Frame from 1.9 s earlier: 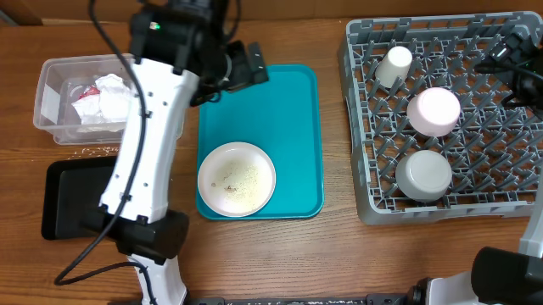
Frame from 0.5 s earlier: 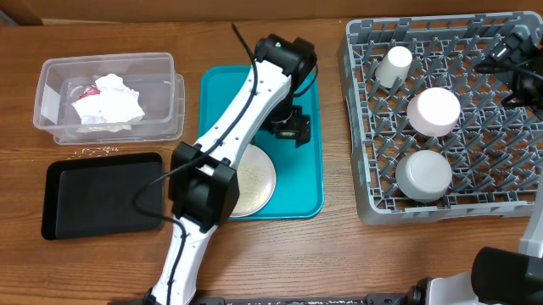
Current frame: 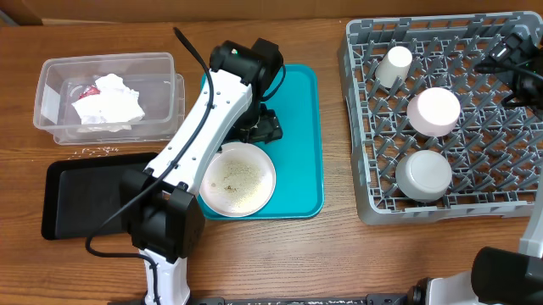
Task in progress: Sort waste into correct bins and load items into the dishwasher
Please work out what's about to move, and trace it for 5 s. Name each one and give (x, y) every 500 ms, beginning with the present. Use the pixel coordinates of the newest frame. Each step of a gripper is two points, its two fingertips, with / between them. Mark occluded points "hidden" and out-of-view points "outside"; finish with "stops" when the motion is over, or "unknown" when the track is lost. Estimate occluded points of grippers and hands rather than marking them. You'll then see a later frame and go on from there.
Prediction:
pale pink plate: (237, 180) (237, 180) (237, 180) (237, 180) (237, 180) (237, 180) (237, 180) (235, 178) (226, 169) (221, 158) (221, 144)
rice grains: (238, 182) (238, 182) (238, 182) (238, 182) (238, 182) (238, 182) (238, 182) (237, 180) (227, 171) (222, 161) (221, 145)
robot's left gripper: (222, 150)/(264, 140) (244, 148)/(269, 138) (259, 144)/(283, 136) (258, 155)/(280, 149) (250, 150)/(274, 147) (254, 146)/(276, 143) (255, 158)/(275, 155) (254, 159)/(269, 158) (259, 160)/(262, 160) (254, 158)/(254, 158) (257, 139)/(257, 139)

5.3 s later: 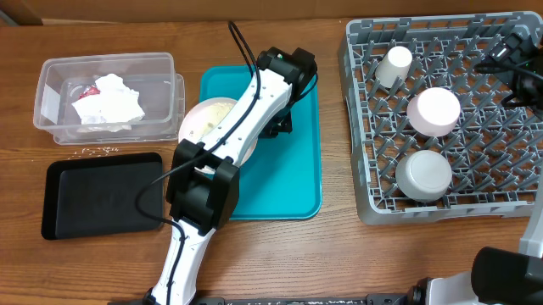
pale pink plate: (218, 135) (210, 111) (194, 106) (154, 118) (114, 130) (99, 144) (93, 153) (96, 162) (97, 162) (106, 160) (116, 158)
rice grains: (219, 134) (213, 109) (197, 106) (157, 121) (117, 135) (103, 153) (99, 166) (102, 178) (102, 179) (108, 179) (116, 180)
robot's left gripper: (255, 133)/(256, 133) (250, 115)/(250, 115) (239, 98)/(239, 98) (183, 86)/(183, 86) (144, 100)/(144, 100) (135, 114)/(135, 114) (117, 108)/(117, 107) (110, 136)/(110, 136) (115, 124)/(115, 124) (117, 118)/(117, 118) (131, 121)/(131, 121)

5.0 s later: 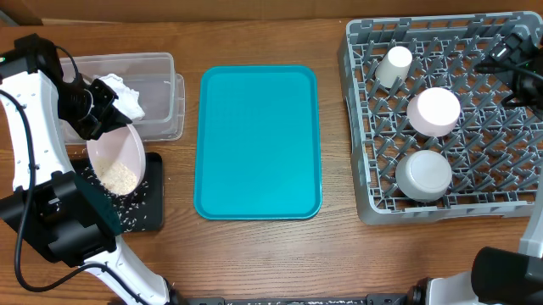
pale pink plate: (116, 158) (120, 155) (124, 154) (122, 151) (115, 149) (105, 147) (108, 147) (109, 158) (96, 164) (88, 163) (90, 162)
rice grains: (116, 180) (120, 184) (121, 190) (123, 194) stops
robot's left gripper: (131, 121)/(131, 121) (137, 117)/(137, 117) (126, 121)/(127, 121) (117, 118)/(117, 118) (100, 119)/(100, 119) (90, 116)/(90, 116) (89, 117)/(88, 117) (87, 129)/(87, 129) (71, 136)/(71, 135) (66, 139)/(66, 139) (66, 137)/(66, 137)

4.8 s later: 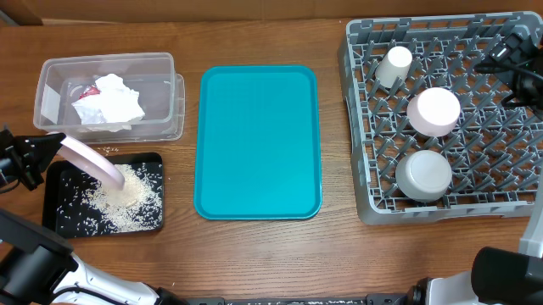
pale pink plate: (87, 161) (94, 164) (134, 149) (175, 149) (215, 149) (247, 151) (241, 161) stops
robot's left gripper: (65, 136)/(65, 136) (75, 137)/(75, 137) (130, 119)/(130, 119) (214, 115)/(214, 115) (282, 123)/(282, 123) (262, 142)/(299, 142) (213, 95)/(257, 85) (96, 110)/(130, 76) (71, 119)/(102, 82) (61, 121)/(93, 85) (60, 121)/(93, 85)
robot's right gripper: (496, 62)/(537, 98) (496, 62)/(537, 98) (496, 62)/(537, 98) (496, 62)/(537, 98) (496, 62)/(537, 98) (496, 62)/(537, 98) (497, 58)/(537, 94) (431, 34)/(464, 64) (282, 99)/(316, 101) (264, 137)/(289, 134) (271, 148)/(282, 146)

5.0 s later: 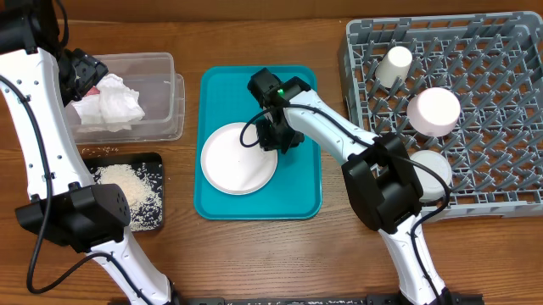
pale pink plate: (239, 158) (297, 117) (354, 76) (382, 56) (391, 50) (383, 50) (374, 50) stops
robot's right gripper: (271, 148)/(282, 146) (288, 133)/(288, 133) (390, 71)/(390, 71) (440, 56)/(440, 56) (427, 55)/(429, 56) (384, 58)/(398, 62) (368, 48)/(391, 55) (360, 55)/(406, 64) (370, 127)/(418, 136) stops

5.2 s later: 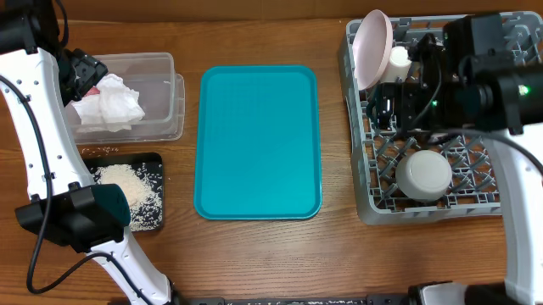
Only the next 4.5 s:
robot's right gripper: (369, 113)/(416, 116) (382, 142)/(430, 135) (387, 178)/(432, 169) (381, 176)/(426, 164) (388, 172)/(436, 161) (387, 171)/(436, 159) (388, 175)/(435, 168) stops

